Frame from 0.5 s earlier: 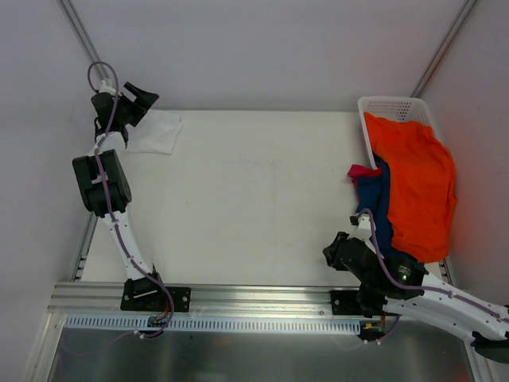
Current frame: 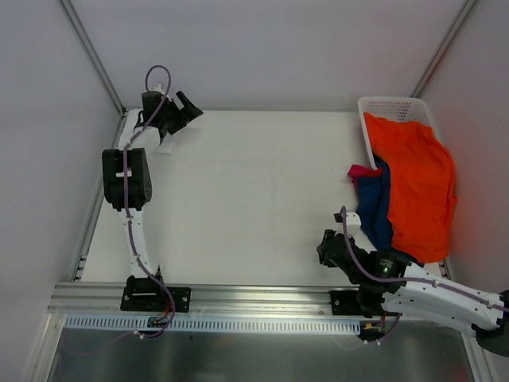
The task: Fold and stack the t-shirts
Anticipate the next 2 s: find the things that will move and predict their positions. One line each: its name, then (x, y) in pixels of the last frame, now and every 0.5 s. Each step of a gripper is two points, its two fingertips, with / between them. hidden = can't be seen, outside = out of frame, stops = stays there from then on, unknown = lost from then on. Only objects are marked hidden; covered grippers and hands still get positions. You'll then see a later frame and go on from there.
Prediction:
robot's left gripper: (186, 122)/(202, 110) (155, 122)/(188, 127) (119, 194)/(154, 187) (116, 200)/(150, 191) (116, 200)/(151, 191)
robot's right gripper: (319, 248)/(326, 247) (294, 240)/(301, 238) (307, 242)/(314, 239) (320, 243)/(330, 240) (318, 242)/(327, 240)

